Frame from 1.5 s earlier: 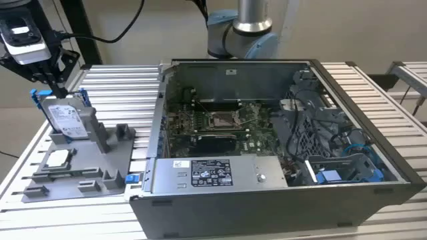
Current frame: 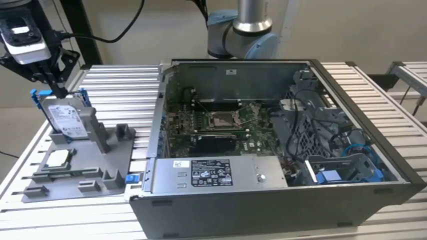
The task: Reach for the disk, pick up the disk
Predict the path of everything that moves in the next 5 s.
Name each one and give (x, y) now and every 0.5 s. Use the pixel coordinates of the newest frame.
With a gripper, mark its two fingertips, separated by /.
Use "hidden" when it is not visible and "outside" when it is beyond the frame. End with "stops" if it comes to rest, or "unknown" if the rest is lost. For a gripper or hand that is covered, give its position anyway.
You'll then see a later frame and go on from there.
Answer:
gripper: (62, 96)/(62, 96) (65, 92)/(65, 92) (68, 87)/(68, 87) (66, 83)/(66, 83) (60, 82)/(60, 82) (55, 81)/(55, 81) (49, 82)/(49, 82) (45, 82)/(45, 82) (42, 83)/(42, 83) (39, 84)/(39, 84) (37, 85)/(37, 85)

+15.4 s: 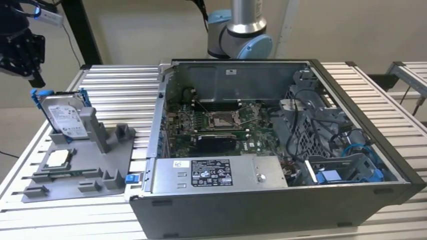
gripper: (39, 87)/(39, 87) (41, 85)/(41, 85) (43, 84)/(43, 84) (51, 69)/(27, 90) (51, 69)/(28, 91) (51, 71)/(29, 93) (51, 74)/(31, 96) (51, 77)/(32, 99) (52, 80)/(33, 102) (53, 83)/(34, 106) (54, 86)/(37, 109)

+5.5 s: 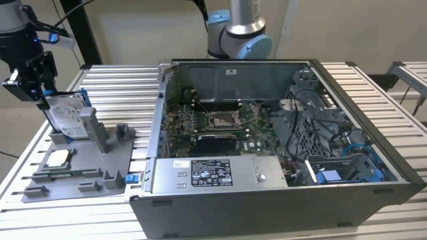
gripper: (55, 89)/(39, 111) (56, 91)/(41, 113) (57, 91)/(42, 114) (57, 92)/(42, 115) (57, 93)/(42, 115) (58, 93)/(43, 116) (58, 94)/(43, 117) (59, 95)/(44, 118) (59, 96)/(44, 119) (60, 97)/(46, 120) (62, 99)/(48, 121)

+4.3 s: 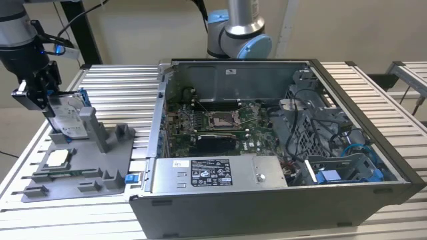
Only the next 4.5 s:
gripper: (60, 97)/(45, 119) (62, 98)/(48, 121) (63, 100)/(49, 122) (64, 101)/(50, 124) (64, 101)/(50, 124) (60, 116)/(60, 116) stops

